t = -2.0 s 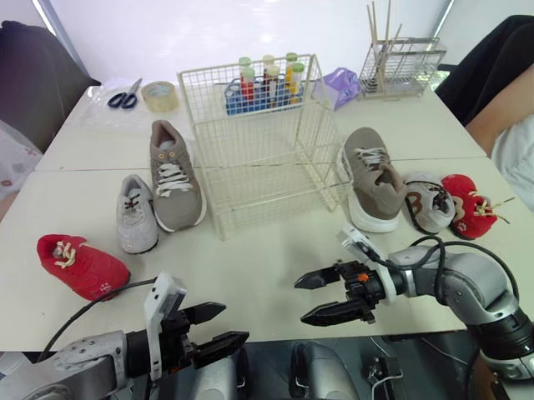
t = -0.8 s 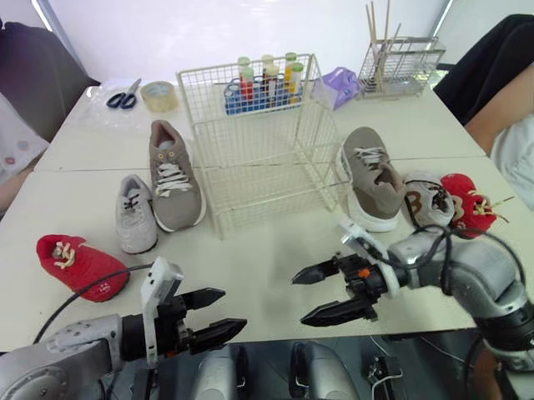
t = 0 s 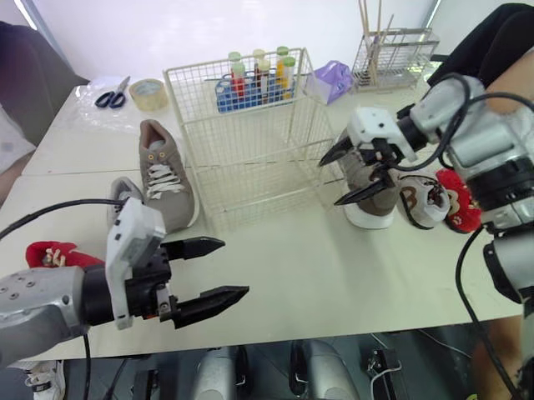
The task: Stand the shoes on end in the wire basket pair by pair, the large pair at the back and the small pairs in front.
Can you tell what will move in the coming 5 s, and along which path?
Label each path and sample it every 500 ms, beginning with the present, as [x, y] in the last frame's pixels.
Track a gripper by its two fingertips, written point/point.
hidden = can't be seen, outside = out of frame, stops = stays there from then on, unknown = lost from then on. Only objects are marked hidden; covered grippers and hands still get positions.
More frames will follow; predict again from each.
white wire basket: [255, 139] [255, 139] [262, 140] [276, 141] [279, 147] stops
large taupe sneaker: [368, 176] [368, 176] [368, 176] [371, 177] [372, 177] [370, 177] [370, 177] [368, 177] [368, 177] [368, 177] [375, 161]
left gripper: [225, 243]/[249, 288] [227, 241]/[254, 283] [234, 241]/[260, 282] [240, 239]/[263, 279] [242, 240]/[264, 280] [243, 243]/[265, 283] [235, 242]/[257, 277] [260, 216]/[290, 238] [254, 253]/[285, 275] [254, 238]/[288, 258] [249, 234]/[282, 253]
right gripper: [318, 165]/[334, 204] [315, 190]/[316, 196] [308, 198]/[307, 205] [314, 205]/[313, 211] [326, 208]/[325, 214] [325, 208]/[324, 215] [334, 160]/[336, 186] [413, 140]/[448, 140] [380, 207]/[421, 206] [364, 194]/[396, 190] [375, 180]/[398, 174]

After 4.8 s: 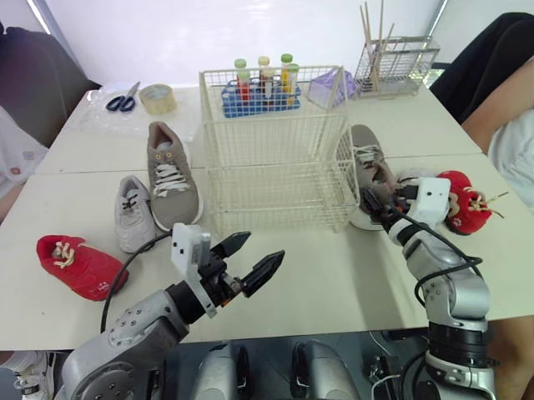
large taupe sneaker: [368, 177] [385, 138] [288, 70] [232, 77] [229, 142] [234, 156] [219, 103] [206, 54] [221, 53] [242, 59] [275, 39]
large taupe sneaker: [174, 178] [171, 177] [166, 179] [163, 179] [161, 179] [160, 179] [168, 177] stops
small white shoe: [134, 215] [132, 215] [126, 217] [123, 217] [123, 217] [123, 217] [128, 215] stops
left gripper: [251, 233]/[285, 251] [247, 237]/[279, 256] [217, 254]/[247, 273] [145, 264]/[173, 281] [99, 211]/[129, 228] [127, 178]/[151, 181] [129, 155]/[130, 136] [136, 116]/[131, 85] [153, 115]/[150, 86] [172, 124]/[173, 101] [189, 146]/[199, 141]
right gripper: [363, 189]/[390, 185] [392, 167]/[409, 158] [355, 63]/[362, 62] [325, 34]/[327, 47] [321, 76]/[325, 100] [325, 91]/[332, 118] [398, 24]/[409, 31] [330, 38]/[348, 31] [301, 52]/[306, 33] [305, 56]/[299, 31] [338, 34]/[339, 20]

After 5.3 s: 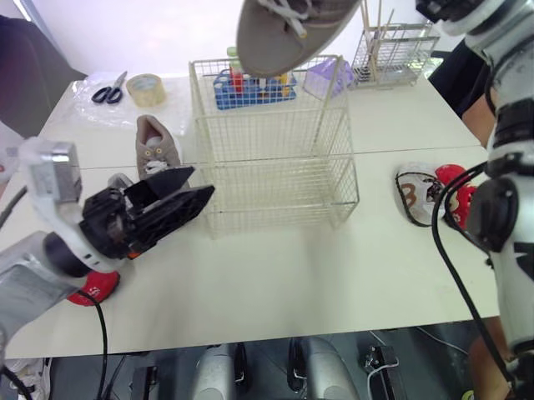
white wire basket: [273, 145] [273, 145] [274, 145] [275, 145] [275, 145] [275, 145] [275, 145] [275, 145] [275, 145] [285, 145] [285, 145]
large taupe sneaker: [306, 7] [310, 47] [303, 61] [295, 74] [289, 84] [288, 84] [291, 84] [292, 84] [292, 84] [301, 84] [301, 84]
large taupe sneaker: [164, 175] [164, 175] [164, 175] [164, 175] [164, 175] [164, 175] [165, 174] [152, 136] [128, 72] [181, 14] [235, 24]
left gripper: [194, 168]/[214, 187] [179, 169]/[202, 186] [184, 161]/[210, 177] [189, 152]/[219, 169] [183, 143]/[210, 156] [131, 133]/[134, 130] [143, 153]/[147, 149] [138, 127]/[141, 120] [109, 64]/[112, 54] outside [205, 0]/[214, 0]
right gripper: [371, 0]/[380, 0] [337, 19]/[337, 28] [333, 32]/[322, 44] [330, 45]/[307, 61] [330, 61]/[303, 87] [342, 92]/[343, 144] [305, 152]/[325, 221] [303, 156]/[317, 223] [305, 152]/[312, 213] [348, 123]/[342, 175] [364, 144]/[352, 186]

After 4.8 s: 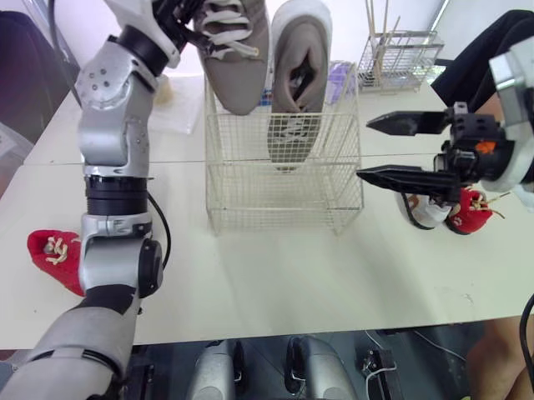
large taupe sneaker: [299, 84] [304, 85] [304, 85] [305, 88] [306, 90] [307, 89] [310, 88] [313, 88] [313, 90] [306, 92] [306, 92]
large taupe sneaker: [233, 25] [239, 23] [236, 22] [233, 27] [232, 36] [242, 60] [242, 76] [243, 79] [244, 80] [238, 82] [237, 82]
left gripper: [204, 0]/[212, 0] [207, 0]/[216, 0] [205, 0]/[214, 0] [201, 2]/[209, 0] [199, 10]/[210, 9] [212, 43]/[230, 53] [207, 78]/[238, 95] [213, 138]/[245, 159] [272, 230]/[299, 263] [283, 247]/[315, 278] [285, 245]/[318, 275]
right gripper: [365, 125]/[356, 173] [363, 172]/[346, 206] [365, 167]/[342, 198] [367, 148]/[345, 179] [367, 133]/[347, 164] [364, 134]/[344, 165] [355, 133]/[338, 163] [364, 107]/[350, 129] [421, 139]/[460, 132] [420, 216]/[461, 218] [411, 211]/[446, 211]

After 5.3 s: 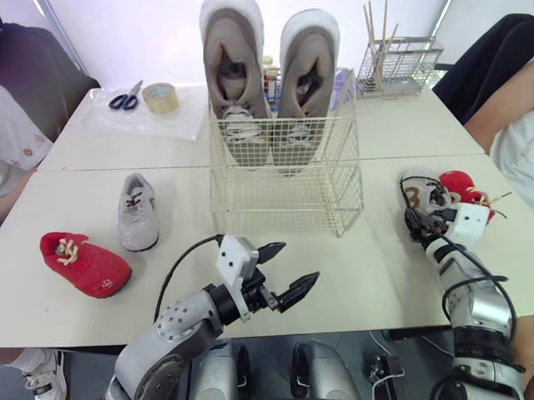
large taupe sneaker: [305, 92] [295, 88] [297, 87] [299, 86] [297, 86] [297, 86] [297, 86] [297, 86] [300, 87] stops
large taupe sneaker: [236, 82] [224, 83] [224, 83] [224, 83] [224, 83] [224, 83] [224, 83] [224, 83] [229, 84] [226, 87] [231, 86]
small white shoe: [424, 199] [436, 156] hidden [278, 131] [278, 154] [278, 161] [276, 161] [271, 161] [237, 108] [207, 57] [239, 70]
left gripper: [286, 243]/[320, 273] [275, 255]/[305, 286] [234, 241]/[259, 263] [150, 173]/[171, 192] [190, 142]/[205, 154] [200, 137]/[210, 145] [199, 148]/[206, 152] [212, 173]/[220, 161] [188, 142]/[184, 119] [160, 101]/[150, 70] [190, 117]/[188, 93]
right gripper: [406, 208]/[437, 208] [417, 169]/[448, 169] [394, 0]/[413, 0] [321, 104]/[325, 158] [320, 123]/[325, 175] [318, 129]/[324, 180] [315, 128]/[322, 179] [310, 129]/[318, 178] [316, 81]/[321, 130] [292, 77]/[314, 66] [288, 79]/[289, 54]

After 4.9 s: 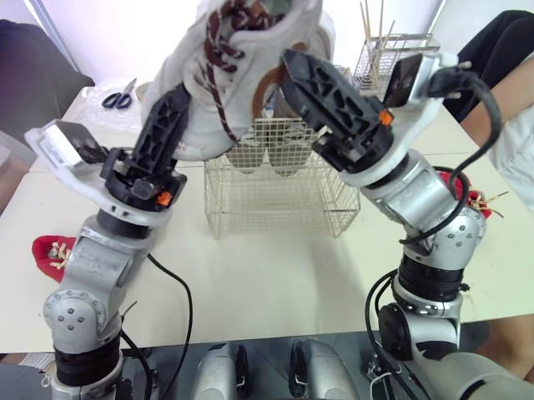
small white shoe: [232, 68] [267, 78] [301, 87] [328, 98] [322, 115] [317, 132] [313, 146] stops
small white shoe: hidden hidden hidden [128, 217] [128, 217] [128, 217] [128, 217] [128, 217] [127, 213] [127, 150] [129, 62]
left gripper: [189, 112]/[184, 85] [194, 136]/[202, 125] [199, 160]/[220, 164] [201, 180]/[232, 196] [193, 183]/[226, 194] [186, 186]/[219, 192] [171, 190]/[202, 193] [129, 203]/[143, 201] [110, 210]/[114, 205] [116, 148]/[123, 143] [110, 58]/[121, 52]
right gripper: [285, 78]/[285, 51] [304, 80]/[304, 66] [323, 82]/[324, 82] [342, 78]/[343, 90] [360, 50]/[355, 68] [378, 22]/[368, 47] [378, 19]/[367, 53] [309, 117]/[313, 166] [270, 173]/[282, 231] [288, 146]/[297, 202] [311, 112]/[316, 164]

